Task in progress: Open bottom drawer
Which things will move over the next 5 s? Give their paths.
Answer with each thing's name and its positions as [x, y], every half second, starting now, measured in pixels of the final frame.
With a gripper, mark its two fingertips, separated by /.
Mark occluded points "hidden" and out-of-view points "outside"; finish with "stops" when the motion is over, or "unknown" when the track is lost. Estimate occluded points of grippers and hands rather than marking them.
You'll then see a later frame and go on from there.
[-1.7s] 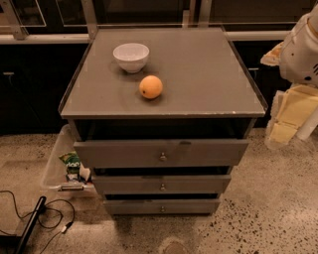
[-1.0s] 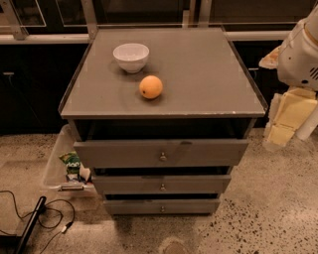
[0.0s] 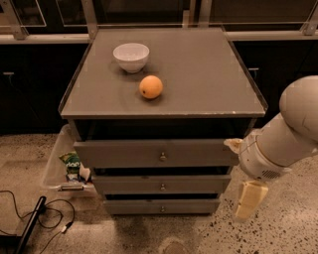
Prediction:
robot gripper: [224, 142]/[239, 220] [219, 154]/[232, 228] [212, 173]/[224, 240] [207, 189]/[217, 249] [204, 192]/[213, 249] [201, 196]/[210, 249] [200, 198]/[207, 250] [200, 199]/[204, 250] [199, 199]/[201, 249] [198, 201]/[199, 249] [195, 201]/[197, 247]

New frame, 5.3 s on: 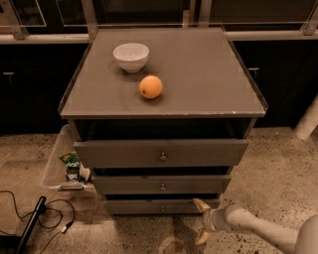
robot gripper: [193, 199]/[196, 244] [193, 195]/[197, 237] [191, 195]/[194, 236] [190, 195]/[193, 234] [191, 195]/[192, 232] [189, 195]/[188, 223] [187, 198]/[186, 212] [186, 202]/[186, 216] [186, 202]/[187, 216] [187, 203]/[187, 220] [188, 204]/[189, 225]

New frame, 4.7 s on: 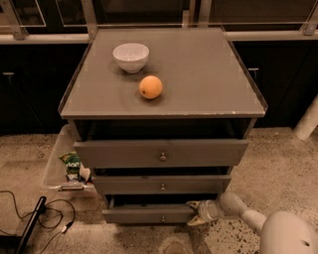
gray wooden drawer with brass knob: [161, 209] [161, 210] [161, 215] [161, 219] [161, 220] [161, 220] [161, 220] stops
robot gripper: [187, 203]/[188, 224] [188, 204]/[189, 225] [193, 215]/[193, 229] [194, 221]/[194, 236] [194, 223]/[194, 238] [195, 224]/[195, 239] [195, 223]/[195, 243] [196, 225]/[197, 245] [197, 228]/[198, 244] stops

